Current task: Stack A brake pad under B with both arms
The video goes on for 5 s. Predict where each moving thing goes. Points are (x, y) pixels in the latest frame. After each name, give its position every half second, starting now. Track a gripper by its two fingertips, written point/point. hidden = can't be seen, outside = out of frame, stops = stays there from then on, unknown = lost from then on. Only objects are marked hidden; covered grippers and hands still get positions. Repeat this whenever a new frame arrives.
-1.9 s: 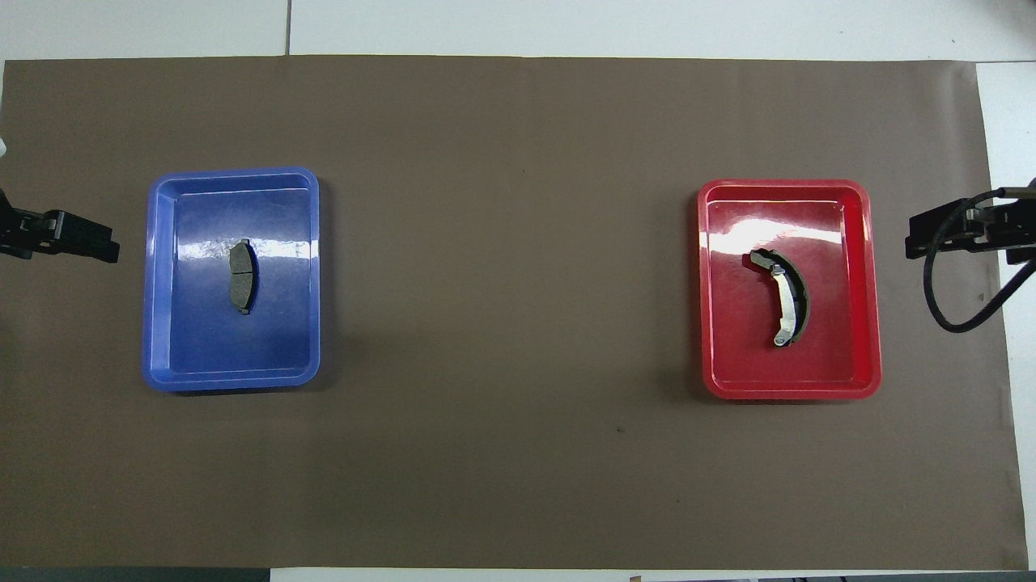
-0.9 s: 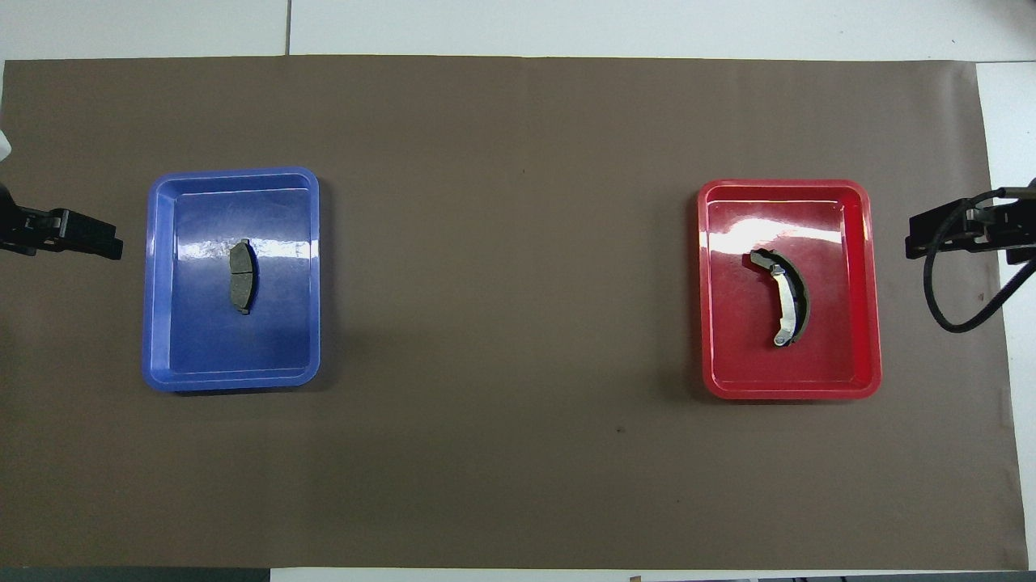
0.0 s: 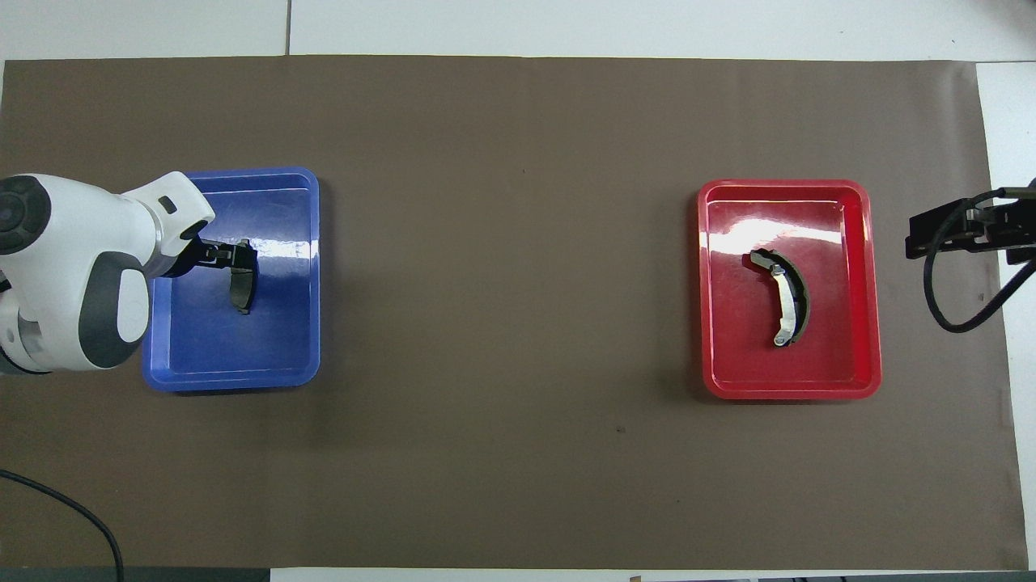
small dark brake pad: (243, 276) (243, 276) (242, 269) (275, 250) (401, 267) (452, 276) stops
curved brake shoe: (783, 296) (783, 296) (783, 296) (783, 296) (783, 296) (783, 296) (783, 296) (782, 294) (744, 283) (642, 277) hidden
robot's left gripper: (246, 258)/(190, 253) (257, 278)/(215, 278) (248, 273)/(225, 273) (273, 244)/(247, 243) (418, 270)/(394, 270) (464, 279)/(439, 278) (470, 267)/(421, 265) (321, 247)/(257, 237) (194, 258)/(123, 249) (140, 272)/(61, 266) (103, 276)/(23, 267)
robot's right gripper: (1010, 252)/(915, 247) (1010, 252)/(915, 247) (1010, 253)/(914, 247) (969, 253)/(883, 249) (853, 273)/(790, 277) (833, 286)/(777, 295) (821, 291)/(768, 299) (799, 292)/(774, 296) (787, 282)/(760, 285) (657, 285)/(629, 284) (544, 283)/(517, 281)

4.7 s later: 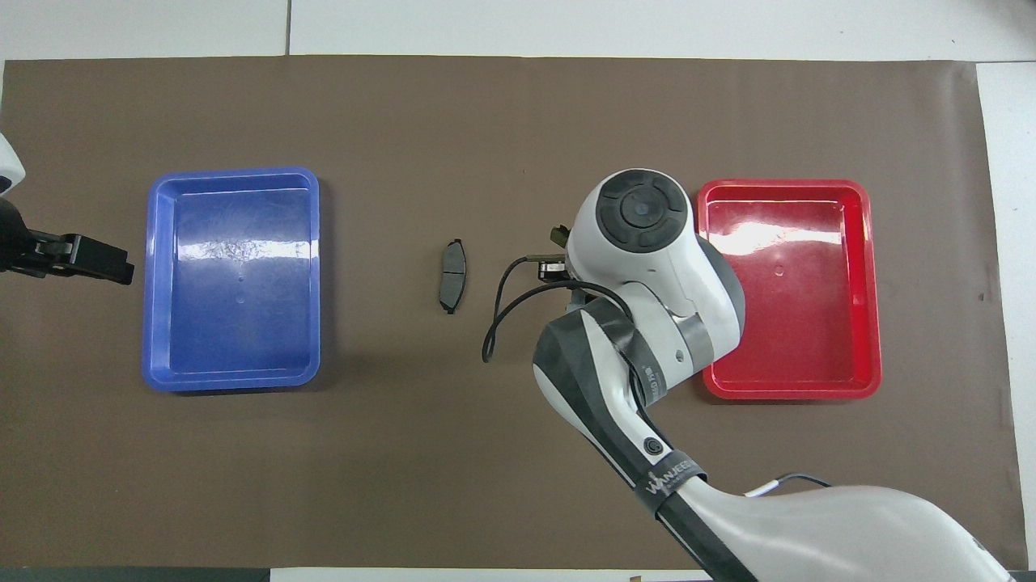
curved brake shoe: (580, 278) hidden hidden hidden hidden hidden (453, 280) stops
robot's left gripper: (120, 271)/(40, 266) (97, 277)/(18, 268) (98, 277)/(19, 268) (97, 277)/(18, 268) (97, 277)/(18, 269) (101, 304)/(23, 295) (101, 304)/(23, 296) (101, 303)/(23, 294) (96, 262)/(16, 253) stops
robot's right gripper: (599, 282)/(571, 281) (517, 285)/(491, 282) (489, 281)/(463, 279) (484, 276)/(458, 274) (476, 280)/(450, 278) (498, 264)/(441, 259) (595, 218)/(532, 205) (804, 190)/(728, 177) (959, 224)/(871, 213) outside/(943, 249) (1016, 260)/(920, 252)

